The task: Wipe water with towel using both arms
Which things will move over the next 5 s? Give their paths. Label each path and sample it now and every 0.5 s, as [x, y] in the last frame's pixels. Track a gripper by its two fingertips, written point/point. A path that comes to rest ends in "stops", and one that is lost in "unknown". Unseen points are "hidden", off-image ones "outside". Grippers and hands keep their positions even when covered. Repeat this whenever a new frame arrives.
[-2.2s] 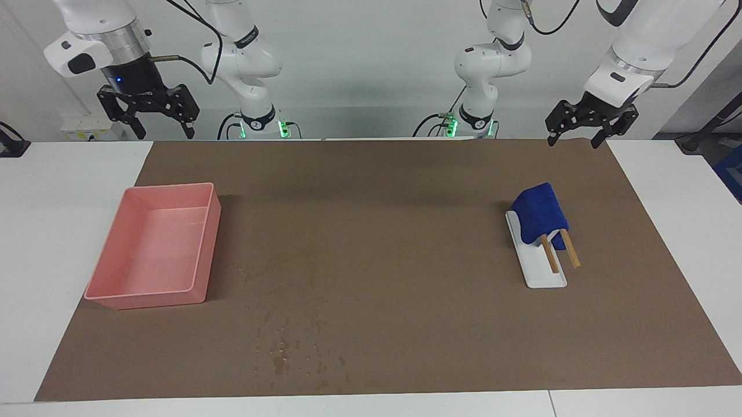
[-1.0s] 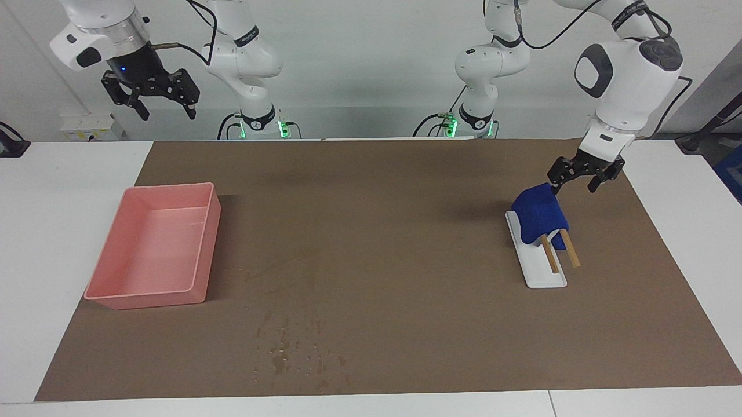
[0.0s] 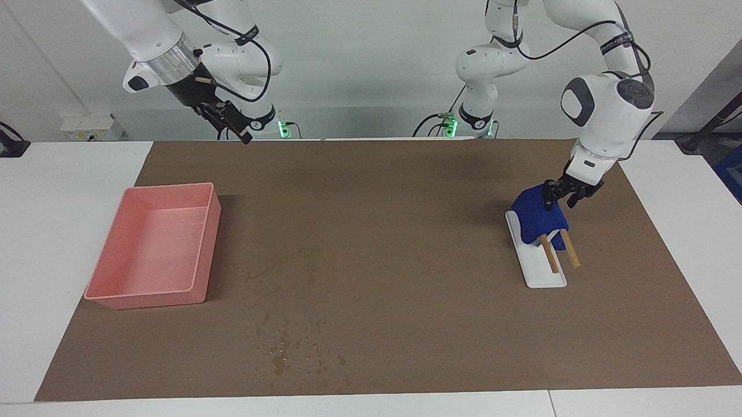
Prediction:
blue towel: [540, 214] [540, 214] [540, 214] [540, 214] [540, 214] [540, 213] [540, 213] [540, 213] [540, 211] [518, 203] [449, 192]
robot's left gripper: [549, 209]/[571, 206] [552, 210]/[560, 209] [552, 210]/[560, 209] [553, 210]/[560, 209] [553, 210]/[560, 209] [558, 209]/[568, 208] [555, 209]/[566, 208] [559, 208]/[560, 208] [554, 205]/[555, 205] [535, 188]/[535, 187] [459, 172]/[459, 171]
robot's right gripper: [224, 129]/[248, 141] [257, 140]/[271, 156] [271, 156]/[279, 172] [279, 154]/[288, 170] [297, 151]/[309, 168] [303, 156]/[314, 172] [303, 156]/[314, 173] [303, 157]/[314, 174] [303, 158]/[314, 174] [327, 161]/[333, 179] [343, 166]/[347, 186]

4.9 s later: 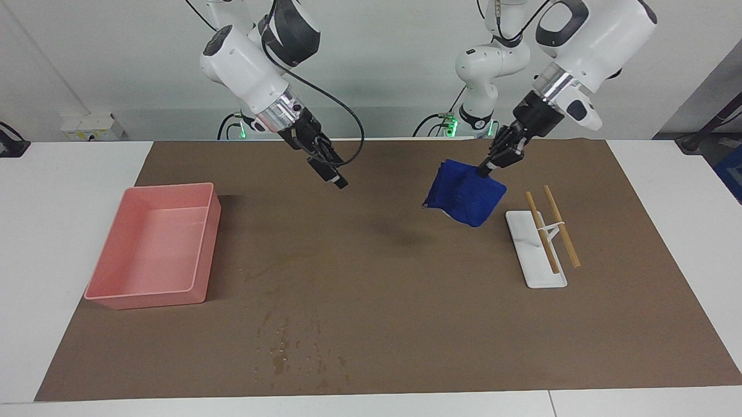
blue towel: [465, 192] [412, 192] [398, 187] [382, 174] [384, 177] [380, 177] [378, 180] [377, 180] [362, 182] [343, 185] [310, 191]
robot's left gripper: [480, 174]/[480, 174] [420, 169]/[420, 169] [405, 165]/[404, 164] [387, 155]/[386, 154] [389, 156]/[388, 155] [382, 156]/[382, 155] [381, 156]/[381, 155] [380, 156]/[380, 156] [392, 162]/[392, 153] [458, 184]/[471, 174] [498, 175]/[532, 170]
robot's right gripper: [341, 166]/[345, 186] [370, 156]/[373, 177] [372, 157]/[374, 177] [358, 167]/[363, 184] [359, 167]/[362, 185] [364, 164]/[368, 182] [366, 170]/[369, 182] [367, 175]/[369, 177] [362, 175]/[364, 177] [337, 179]/[340, 180] [302, 182]/[306, 182]

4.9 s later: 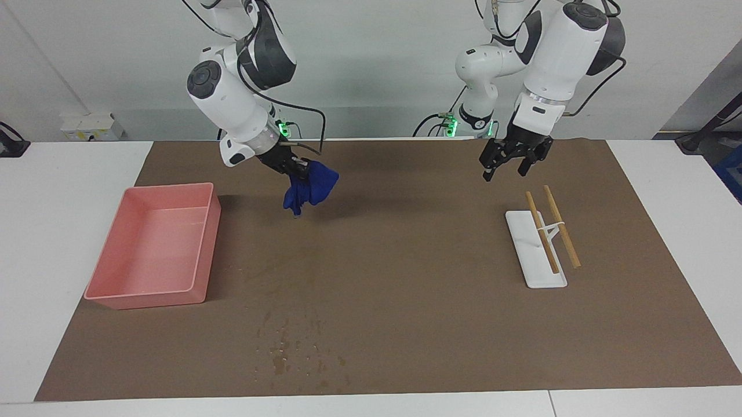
blue towel: [310, 186] [309, 217] [303, 240] [305, 261] [312, 264] [298, 265] [267, 265] [242, 275] [235, 275] [235, 250] [206, 221]
robot's left gripper: [490, 179]/[522, 174] [532, 160]/[572, 159] [542, 167]/[581, 167] [547, 165]/[586, 165] [543, 154]/[583, 154] stops
robot's right gripper: [302, 180]/[306, 181] [299, 216]/[304, 216] [294, 252]/[298, 252] [310, 275]/[315, 275] [326, 276]/[330, 276] [310, 276]/[314, 275] [279, 274]/[284, 273] [252, 278]/[256, 277] [243, 277]/[248, 275] [231, 245]/[236, 244] [177, 206]/[184, 204]

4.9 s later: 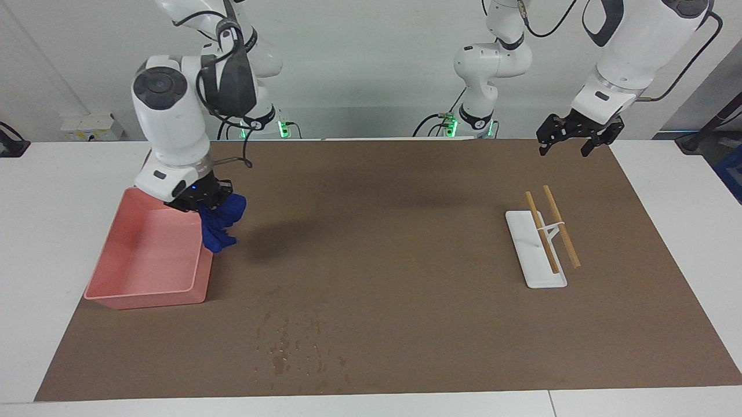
blue towel: [220, 221] [173, 219] [160, 217] [168, 217] [166, 213] [166, 212] [176, 224] stops
robot's right gripper: [205, 216]/[211, 215] [128, 201]/[135, 199] [147, 219]/[153, 217] [153, 213]/[159, 211] [151, 212]/[157, 210] [149, 201]/[154, 200] [138, 202]/[162, 195] [126, 200]/[165, 188] [137, 182]/[181, 172] [136, 157]/[183, 148] [151, 148]/[196, 145]

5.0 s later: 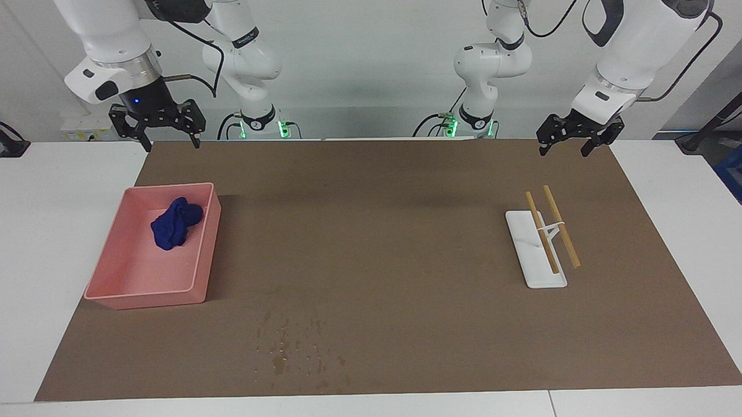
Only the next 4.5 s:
robot's right gripper: [151, 148]/[196, 145] [169, 148]/[212, 146] [181, 159]/[222, 155] [179, 159]/[221, 155] [179, 166]/[221, 161] [179, 165]/[220, 165] [181, 165]/[222, 165] [175, 164]/[216, 165] [165, 163]/[206, 165] [161, 163]/[200, 166]

